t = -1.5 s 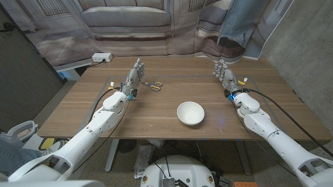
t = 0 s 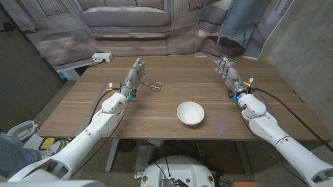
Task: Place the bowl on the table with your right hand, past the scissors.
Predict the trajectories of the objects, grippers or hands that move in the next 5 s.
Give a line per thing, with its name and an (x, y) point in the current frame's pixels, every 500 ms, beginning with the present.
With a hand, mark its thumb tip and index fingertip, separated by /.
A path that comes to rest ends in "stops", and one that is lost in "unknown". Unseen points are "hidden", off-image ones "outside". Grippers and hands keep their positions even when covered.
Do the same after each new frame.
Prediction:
left robot hand: (139, 58)/(144, 63) (141, 58)/(145, 62) (142, 57)/(146, 62) (144, 57)/(148, 61) (145, 56)/(149, 61) (146, 56)/(150, 61) (147, 56)/(151, 61) (146, 57)/(151, 62) (148, 57)/(152, 62) stops
right robot hand: (225, 57)/(219, 61) (227, 56)/(220, 59) (228, 56)/(221, 59) (230, 56)/(222, 58) (231, 56)/(223, 58) (232, 57)/(223, 58) (232, 57)/(223, 58) (232, 59)/(222, 59) (233, 60)/(222, 59) (234, 61)/(223, 60) (234, 63)/(223, 60)

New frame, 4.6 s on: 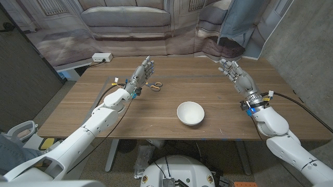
right robot hand: (234, 62)/(223, 60) (234, 64)/(223, 61) (234, 65)/(224, 61) (235, 68)/(224, 62) (235, 71)/(224, 64) (234, 74)/(224, 66) (232, 78)/(220, 68) (228, 82)/(217, 70) (223, 86)/(214, 72) (219, 92)/(212, 76) (216, 96)/(210, 78)

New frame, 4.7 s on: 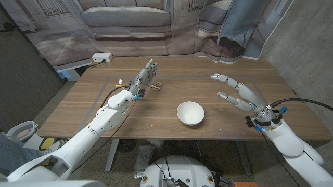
right robot hand: (218, 94)/(211, 77) (215, 98)/(209, 79) (212, 102)/(208, 82) (211, 105)/(206, 85) (209, 107)/(205, 87) (207, 111)/(203, 90) (205, 114)/(201, 93) (204, 116)/(199, 95) (203, 118)/(198, 97) (202, 119)/(196, 99) (201, 120)/(194, 101)

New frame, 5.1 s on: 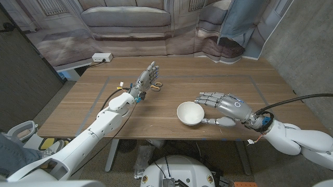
right robot hand: (201, 121)/(194, 101) (201, 122)/(193, 104) (201, 122)/(191, 106) (201, 123)/(190, 109) (200, 124)/(188, 111) (200, 124)/(187, 114) (200, 125)/(186, 115) (199, 125)/(186, 116) (199, 126)/(186, 117) (199, 126)/(186, 118) (199, 127)/(187, 119)

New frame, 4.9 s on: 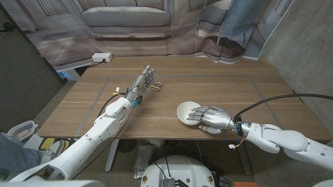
white bowl: (190, 113) (190, 113) (190, 113) (190, 113) (191, 113) (191, 113) (192, 113) (193, 111) (192, 110) (191, 108) (189, 106)
right robot hand: (199, 127)/(187, 119) (199, 126)/(189, 120) (199, 125)/(190, 121) (199, 124)/(192, 122) (199, 124)/(192, 122) (199, 123)/(193, 121) (199, 123)/(194, 121) (199, 122)/(195, 119) (199, 121)/(194, 118) (198, 119)/(193, 116) (196, 118)/(192, 115)

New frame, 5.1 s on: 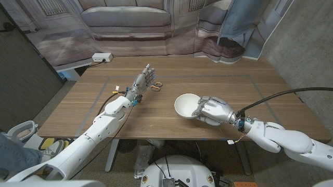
white bowl: (188, 106) (187, 104) (186, 102) (186, 101) (187, 98) (188, 95) (192, 91) (194, 87) (196, 84) (201, 82) (207, 81)
right robot hand: (196, 117)/(191, 115) (195, 115)/(191, 112) (194, 114)/(190, 111) (194, 112)/(190, 109) (194, 110)/(190, 107) (195, 107)/(191, 103) (197, 103)/(194, 99) (199, 99)/(196, 94) (200, 95)/(198, 90) (204, 93)/(202, 88) (209, 92)/(207, 87)

